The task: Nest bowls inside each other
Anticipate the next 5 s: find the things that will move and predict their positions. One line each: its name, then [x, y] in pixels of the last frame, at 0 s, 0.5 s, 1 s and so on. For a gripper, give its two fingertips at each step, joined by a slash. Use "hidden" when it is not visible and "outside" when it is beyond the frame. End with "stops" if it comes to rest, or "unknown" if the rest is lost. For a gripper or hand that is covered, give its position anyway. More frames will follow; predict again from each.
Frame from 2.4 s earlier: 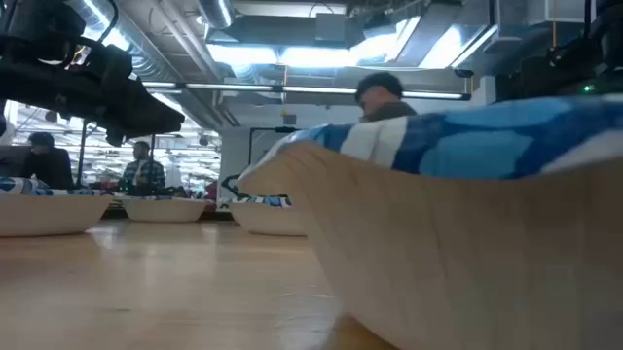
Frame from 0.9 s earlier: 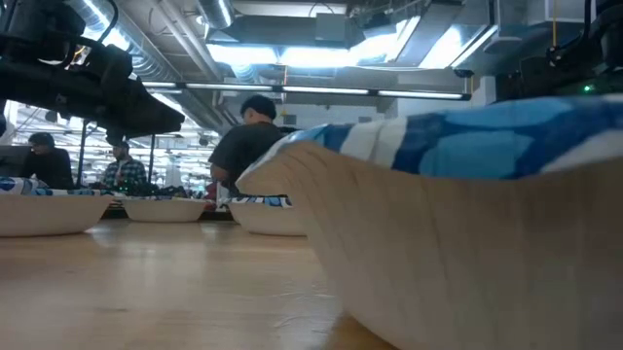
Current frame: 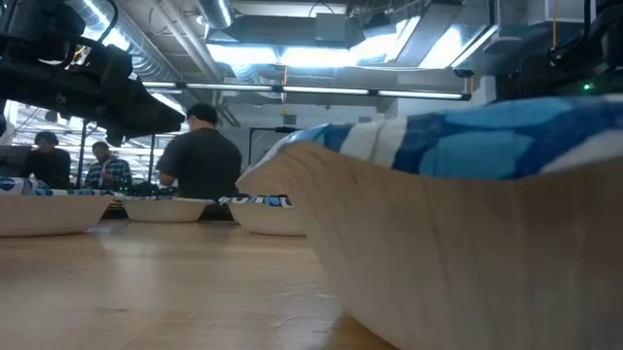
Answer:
blue patterned paper bowl: hidden hidden hidden hidden hidden hidden hidden hidden [381, 121] [322, 133] [290, 168]
robot's left gripper: [181, 128]/[184, 121] [181, 128]/[184, 121] [181, 128]/[184, 121] [181, 127]/[184, 120] [180, 129]/[184, 122] [180, 129]/[183, 122] [178, 137]/[181, 130] [178, 137]/[181, 130] [178, 137]/[181, 130] stops
robot's right gripper: [482, 120]/[490, 135] [483, 121]/[492, 134] [481, 96]/[486, 111] [462, 106]/[457, 124] [531, 164]/[504, 175] [552, 215]/[529, 215] [551, 244]/[537, 239] [493, 213]/[492, 213] [383, 115]/[383, 115] [324, 143]/[324, 143] [298, 165]/[296, 166]

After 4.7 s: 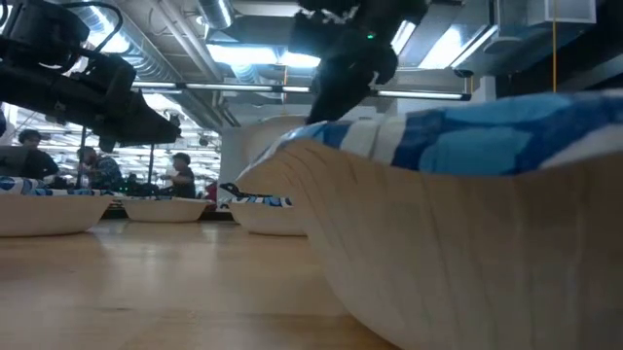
blue patterned paper bowl: [298, 146] [285, 183] stops
robot's right gripper: [299, 148]/[299, 148] [299, 162]/[295, 163] [303, 128]/[298, 131] [343, 120]/[342, 125] [379, 188]/[377, 188] [385, 207]/[385, 205] [378, 204]/[378, 202] [374, 202]/[374, 201] [378, 215]/[379, 210] [379, 216]/[380, 214] [376, 204]/[376, 204]

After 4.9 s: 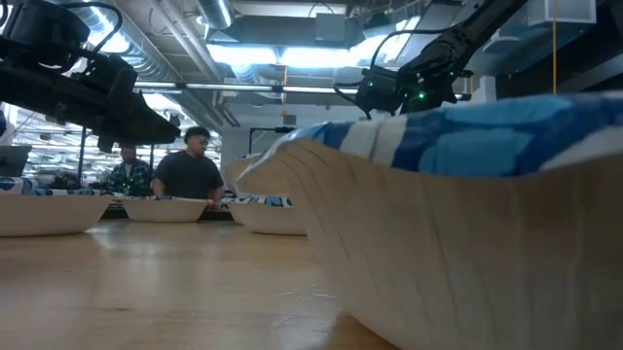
blue patterned paper bowl: [283, 185] [283, 185] [283, 185] [277, 198] [277, 208] stops
blue patterned paper bowl: hidden [318, 125] [304, 125] [280, 148] [273, 171] [277, 184] [280, 204] stops
robot's right gripper: [379, 213]/[379, 213] [353, 140]/[353, 140] [326, 95]/[326, 95] [308, 131]/[308, 131] [295, 164]/[294, 164] [292, 164]/[292, 166] [306, 158]/[306, 158] [372, 148]/[370, 151] [478, 181]/[484, 181] [516, 218]/[525, 215] [529, 228]/[534, 226]

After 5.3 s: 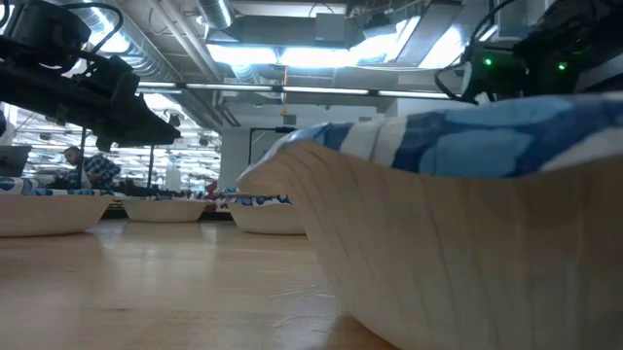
blue patterned paper bowl: [280, 214] [280, 214] [280, 214] [280, 214] [305, 215] stops
blue patterned paper bowl: [279, 210] [279, 210] [279, 210] [279, 210] [303, 209] stops
blue patterned paper bowl: [280, 204] [280, 204] [280, 204] [280, 204] [302, 203] stops
blue patterned paper bowl: hidden hidden [361, 126] [308, 142] [301, 179] hidden hidden hidden hidden hidden hidden
robot's right gripper: [513, 220]/[513, 220] [442, 147]/[442, 147] [363, 109]/[363, 109] [319, 128]/[319, 128] [309, 160]/[309, 160] [306, 153]/[306, 153] [298, 143]/[302, 150] [311, 139]/[318, 148] [309, 145]/[315, 153] [309, 146]/[316, 154] [305, 142]/[318, 157]

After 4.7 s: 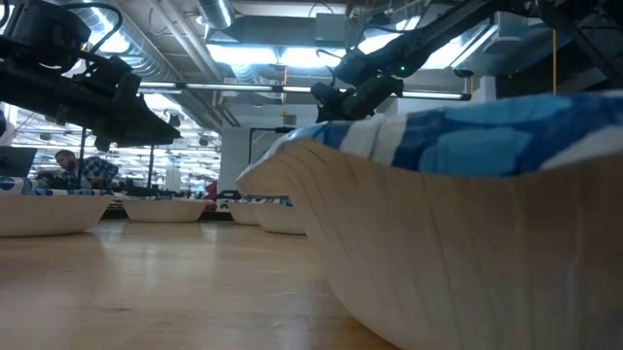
blue patterned paper bowl: [501, 231] [501, 231] [501, 231] [501, 231] [501, 231] [501, 231] [501, 231] [501, 231] [497, 222] [498, 210] [503, 200]
robot's right gripper: [309, 145]/[316, 154] [304, 140]/[319, 158] [303, 140]/[321, 160] [303, 140]/[321, 159] [303, 140]/[321, 159] [300, 136]/[317, 155] [304, 158]/[324, 173] [297, 147]/[316, 164] [292, 170]/[309, 192] [294, 184]/[315, 203] [294, 180]/[313, 195]

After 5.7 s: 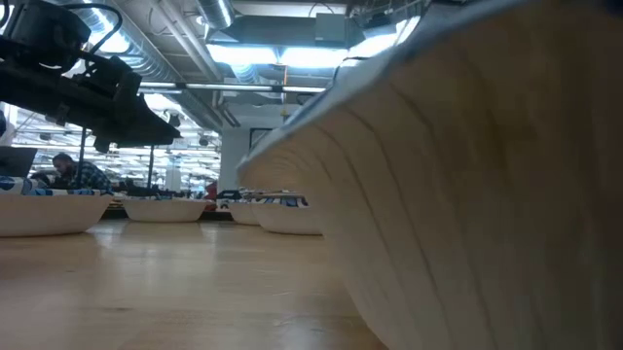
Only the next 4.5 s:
blue patterned paper bowl: [511, 187] [511, 187] [531, 231] [526, 233] [526, 233] [526, 233] [523, 235] stops
robot's right gripper: [302, 186]/[322, 202] [304, 188]/[322, 201] [298, 203]/[315, 216] [297, 197]/[302, 201] [294, 194]/[297, 197] [285, 184]/[296, 197] [294, 195]/[308, 204] [296, 205]/[308, 213] [296, 211]/[305, 217] [288, 185]/[289, 185]

